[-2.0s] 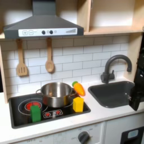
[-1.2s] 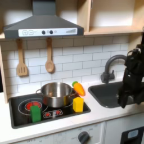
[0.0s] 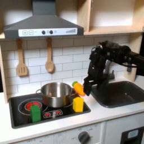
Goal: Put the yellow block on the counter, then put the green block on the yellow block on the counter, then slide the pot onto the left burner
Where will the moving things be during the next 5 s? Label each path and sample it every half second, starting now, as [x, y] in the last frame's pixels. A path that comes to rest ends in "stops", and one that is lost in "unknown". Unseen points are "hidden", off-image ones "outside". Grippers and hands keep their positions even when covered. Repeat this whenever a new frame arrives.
yellow block: [78, 105] [78, 105] [78, 105] [78, 105] [79, 104] [79, 104] [80, 103] [82, 102] [84, 101] [90, 100] [94, 100]
gripper: [93, 91] [87, 94] [82, 97] [80, 100] [80, 100] [79, 101] [78, 103] [79, 104] [83, 99] [89, 98] [94, 96]

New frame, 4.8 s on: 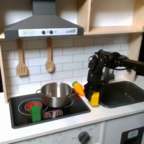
yellow block: [94, 99] [94, 101] [94, 102] stops
gripper: [93, 96] [94, 96] [94, 96] [94, 91] [88, 81] [85, 95] [82, 98] [82, 98] [72, 101] [59, 100] [39, 98]

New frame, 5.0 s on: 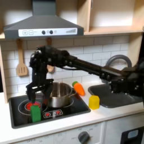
green block: [36, 114] [36, 114] [36, 114] [36, 114] [36, 114] [36, 114] [36, 114] [38, 114] [41, 114] stops
gripper: [39, 98] [39, 105] [43, 108] [36, 105] [36, 107] [36, 110] [33, 113] [34, 113] [37, 114] [37, 113] [39, 112]

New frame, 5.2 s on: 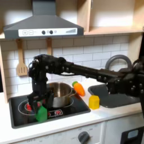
green block: [42, 114] [42, 114] [42, 114] [42, 114] [43, 115] [44, 114] [48, 106] [53, 96] [64, 90] [80, 91] [93, 92]
gripper: [41, 108] [44, 109] [43, 110] [42, 112] [41, 114] [42, 113] [42, 108] [45, 96] [62, 88] [79, 89] [91, 90]

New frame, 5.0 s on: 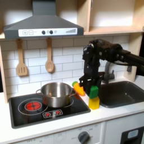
green block: [93, 92] [98, 91] [98, 92] [98, 93] [99, 94] [96, 96] [96, 96] [95, 95] [95, 94] [96, 94] [97, 94]
gripper: [91, 90] [96, 89] [96, 90] [97, 92] [97, 93] [94, 95] [94, 94] [93, 93] [95, 92] stops

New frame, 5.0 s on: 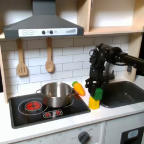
green block: [97, 94] [96, 94] [95, 95] stops
gripper: [96, 92] [94, 93] [93, 93] [93, 94] [94, 93] [95, 93] [95, 94] [95, 94] [95, 90] [93, 82] [83, 81]

